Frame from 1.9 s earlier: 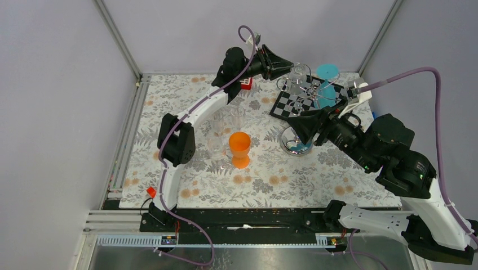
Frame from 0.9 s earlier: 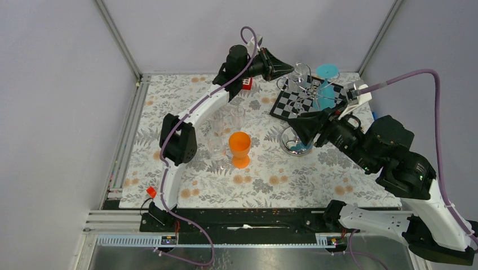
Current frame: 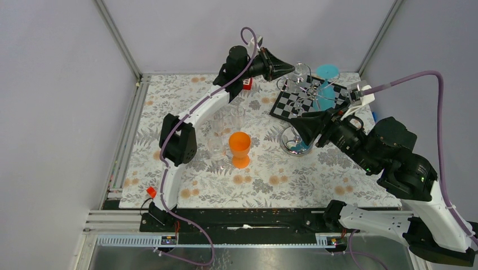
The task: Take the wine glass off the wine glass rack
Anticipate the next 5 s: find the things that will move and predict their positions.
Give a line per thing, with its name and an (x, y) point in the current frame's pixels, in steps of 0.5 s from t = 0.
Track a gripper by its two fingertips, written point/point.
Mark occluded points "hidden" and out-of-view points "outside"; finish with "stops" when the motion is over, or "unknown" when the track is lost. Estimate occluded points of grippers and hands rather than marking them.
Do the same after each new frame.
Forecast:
clear wine glass: (297, 81) (299, 76) (299, 74) (301, 73) (302, 73) (303, 77) (300, 80) (294, 82) (281, 79) (256, 71) (240, 62)
robot's left gripper: (294, 67)/(294, 67) (294, 65)/(294, 64) (295, 62)/(295, 61) (296, 61)/(296, 61) (298, 62)/(298, 62) (301, 65)/(301, 65) (298, 72)/(298, 71) (292, 71)/(292, 71) (278, 66)/(278, 66) (246, 61)/(246, 61) (219, 52)/(219, 51)
robot's right gripper: (289, 118)/(301, 113) (290, 118)/(301, 113) (291, 119)/(302, 114) (291, 120)/(302, 115) (292, 120)/(303, 115) (291, 120)/(302, 115) (291, 119)/(302, 115) (290, 118)/(300, 113) (286, 119)/(301, 113) (275, 118)/(290, 112) (255, 102)/(265, 98)

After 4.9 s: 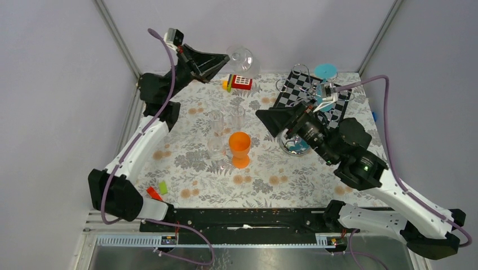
clear wine glass: (243, 63) (230, 59) (223, 60) (217, 60) (219, 65) (226, 61) (216, 82) (209, 129) hidden hidden hidden
robot's left gripper: (227, 55)/(227, 55) (207, 53)/(206, 53) (193, 57)/(193, 57) (187, 59)/(186, 59) (185, 62)/(183, 61) (194, 66)/(175, 69) (159, 92)/(178, 83) (128, 108)/(152, 96) (129, 106)/(152, 94) stops
robot's right gripper: (257, 110)/(269, 107) (262, 86)/(269, 80) (242, 75)/(245, 68) (235, 73)/(227, 64) (236, 72)/(236, 72) (238, 69)/(238, 69) (229, 72)/(229, 72) (194, 136)/(194, 136) (212, 183)/(212, 183) stops

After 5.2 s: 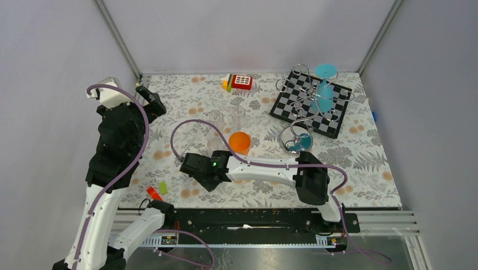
robot's left gripper: (133, 105)/(156, 94) (139, 100)/(163, 90) (159, 95)/(181, 89) (167, 97)/(188, 92) (168, 101)/(188, 95) (166, 103)/(187, 97) (172, 105)/(193, 101) (181, 109)/(200, 105) stops
robot's right gripper: (211, 185)/(212, 183) (203, 179)/(211, 170) (230, 143)/(235, 139) (285, 77)/(300, 77) (329, 70)/(333, 77) (336, 71)/(339, 79) (333, 71)/(335, 78) (331, 72)/(333, 78) (329, 74)/(329, 74) (334, 71)/(334, 71) (336, 74)/(336, 74)

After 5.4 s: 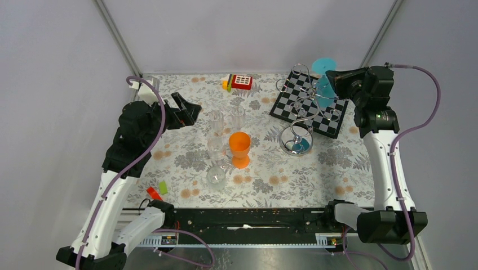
blue wine glass: (325, 83) (313, 66) (301, 36) (288, 45) (276, 69) (266, 87) (258, 90) (252, 92) (240, 103) (241, 139) (244, 168)
robot's left gripper: (180, 109)/(200, 106) (180, 109)/(200, 106) (187, 107)/(205, 105) (212, 95)/(218, 94) (243, 101)/(245, 101) (246, 96)/(243, 96) (242, 96)/(241, 96) (238, 97)/(238, 97) (231, 102)/(231, 102) (232, 153)/(233, 153) (242, 182)/(242, 182)
robot's right gripper: (328, 72)/(328, 72) (319, 57)/(319, 57) (311, 37)/(311, 37) (313, 46)/(313, 46) (301, 81)/(301, 81) (296, 85)/(296, 85) (295, 85)/(295, 85) (294, 82)/(288, 88) (298, 89)/(298, 94) (302, 98)/(305, 103) (303, 99)/(306, 104)

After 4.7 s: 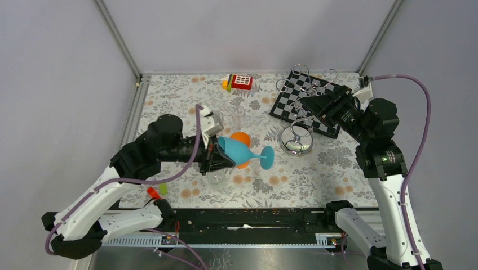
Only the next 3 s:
blue wine glass: (243, 153) (245, 174) hidden (242, 177) stops
robot's left gripper: (235, 163)/(235, 164) (241, 185)/(241, 185) (237, 188)/(237, 188) (242, 190)/(242, 190) (243, 184)/(245, 195) (241, 159)/(250, 184) (190, 123)/(216, 136)
robot's right gripper: (302, 99)/(306, 103) (303, 99)/(307, 103) (306, 101)/(310, 106) (306, 102)/(311, 106) (307, 102)/(312, 107) (309, 103)/(314, 108) (326, 106)/(342, 114)

